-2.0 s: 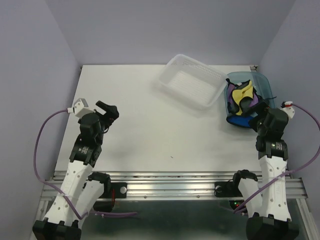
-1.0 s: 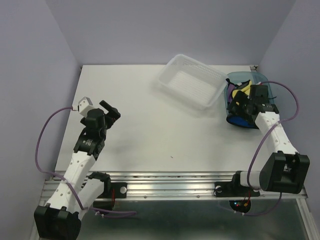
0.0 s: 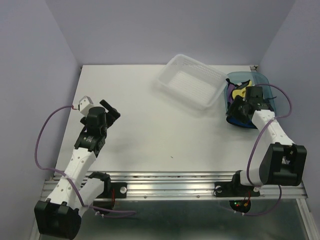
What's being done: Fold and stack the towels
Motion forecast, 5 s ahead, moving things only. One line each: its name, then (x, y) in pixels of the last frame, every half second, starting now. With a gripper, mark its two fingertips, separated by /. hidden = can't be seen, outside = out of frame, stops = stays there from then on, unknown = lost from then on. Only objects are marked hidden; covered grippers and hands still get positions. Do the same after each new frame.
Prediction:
blue and dark grey towel: (242, 119) (242, 119) (243, 116) (216, 98) (169, 112) (167, 144) (167, 144) (168, 145) (168, 146) (168, 146) (167, 142)
robot's left gripper: (102, 120)/(115, 110) (102, 121)/(114, 110) (102, 121)/(114, 110) (105, 119)/(118, 109) (109, 119)/(122, 109) (115, 126)/(128, 116) (133, 142)/(146, 136) (142, 140)/(146, 139) (145, 144)/(145, 144) (145, 145)/(145, 145) (147, 141)/(147, 141)
robot's right gripper: (227, 114)/(236, 119) (229, 119)/(231, 120) (235, 106)/(235, 106) (229, 52)/(229, 52) (166, 91)/(166, 91) (196, 137)/(204, 138) (200, 135)/(217, 138) (178, 149)/(194, 144) (156, 161)/(169, 149) (167, 159)/(171, 155) (174, 148)/(174, 148)

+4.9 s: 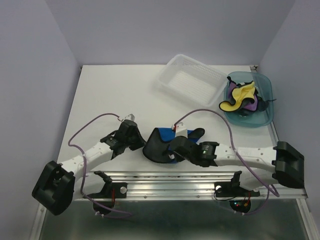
blue and dark grey towel: (169, 144) (157, 131) (161, 116) (154, 121) (149, 125) (150, 127) (152, 129) (154, 132) (155, 134) stops
robot's left gripper: (146, 143)/(146, 143) (140, 113)/(140, 113) (122, 98)/(122, 98) (106, 85)/(106, 85) (115, 144)/(126, 133) (118, 132)/(129, 122) (131, 134)/(142, 126) (134, 143)/(146, 135) (118, 114)/(131, 106) (118, 118)/(131, 113) (121, 119)/(131, 116)
robot's right gripper: (174, 151)/(174, 151) (177, 120)/(177, 120) (174, 91)/(174, 91) (163, 76)/(163, 76) (177, 137)/(190, 138) (164, 133)/(178, 129) (159, 137)/(173, 133) (166, 149)/(180, 145) (165, 131)/(180, 128) (170, 131)/(186, 128) (171, 131)/(186, 128)

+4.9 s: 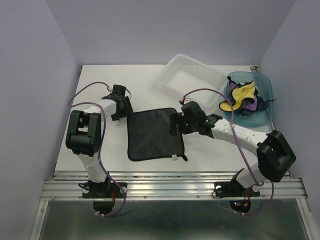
robot's left gripper: (120, 119)/(131, 115) (124, 119)/(131, 117) (128, 118)/(128, 118) (129, 118)/(129, 118) (128, 117)/(128, 117) (128, 117)/(128, 117) (128, 117)/(128, 117) (128, 117)/(128, 117) (128, 117)/(128, 117) (128, 109)/(128, 109) (127, 116)/(127, 116)
robot's right gripper: (171, 131)/(186, 128) (172, 130)/(187, 128) (172, 131)/(187, 128) (161, 114)/(175, 107) (160, 111)/(174, 105) (169, 108)/(176, 105) (169, 108)/(175, 106) (170, 111)/(175, 109) (170, 110)/(172, 110) (171, 104)/(171, 104) (173, 108)/(173, 108)

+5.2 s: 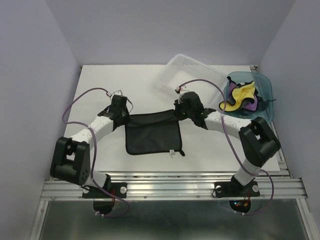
blue and dark grey towel: (154, 133) (154, 137) (154, 140) (155, 141) (156, 143) stops
robot's left gripper: (128, 120)/(128, 120) (128, 126)/(128, 126) (128, 131)/(128, 131) (129, 135)/(129, 135) (129, 142)/(132, 140) (124, 143)/(137, 135) (127, 133)/(141, 126) (126, 133)/(140, 125) (124, 136)/(138, 128) (123, 141)/(135, 134) (130, 140)/(133, 139)
robot's right gripper: (175, 113)/(175, 113) (177, 122)/(177, 121) (177, 129)/(178, 129) (178, 132)/(179, 132) (179, 140)/(183, 139) (174, 141)/(186, 137) (162, 140)/(174, 135) (162, 148)/(173, 143) (168, 162)/(178, 154) (173, 145)/(187, 142) (180, 144)/(188, 144)

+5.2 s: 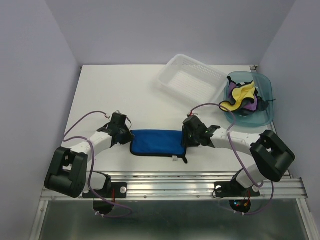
blue and dark grey towel: (158, 143) (163, 142) (166, 142) (162, 143) (160, 143) (159, 143) (157, 143) (157, 143) (157, 143) (160, 142) (163, 139)
robot's left gripper: (132, 139)/(133, 138) (137, 139)/(137, 139) (145, 139)/(145, 139) (147, 139)/(147, 139) (148, 139)/(148, 139) (147, 139)/(148, 139) (144, 141)/(146, 141) (135, 143)/(146, 137) (139, 142)/(150, 138) (147, 138)/(152, 137) (156, 134)/(159, 134)
robot's right gripper: (182, 144)/(187, 144) (189, 140)/(189, 140) (184, 138)/(184, 138) (163, 142)/(163, 142) (150, 140)/(150, 140) (147, 139)/(147, 139) (147, 140)/(148, 140) (140, 128)/(153, 127) (158, 121)/(172, 121) (164, 121)/(179, 122) (170, 121)/(184, 122)

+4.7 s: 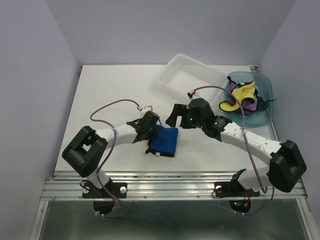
blue and dark grey towel: (163, 141) (162, 138) (161, 135) (161, 120) (175, 92) (189, 80) (190, 79) (187, 78) (189, 78) (197, 77) (190, 82)
robot's left gripper: (151, 136)/(157, 135) (160, 132)/(160, 132) (154, 128)/(154, 128) (157, 105)/(157, 105) (170, 79)/(170, 79) (191, 66)/(191, 66) (190, 72)/(190, 72) (184, 71)/(184, 71) (188, 71)/(188, 71) (197, 68)/(197, 68) (189, 75)/(189, 75)
robot's right gripper: (167, 121)/(181, 122) (173, 119)/(187, 120) (186, 114)/(202, 117) (199, 110)/(216, 115) (207, 110)/(223, 116) (214, 109)/(230, 118) (216, 110)/(232, 119) stops

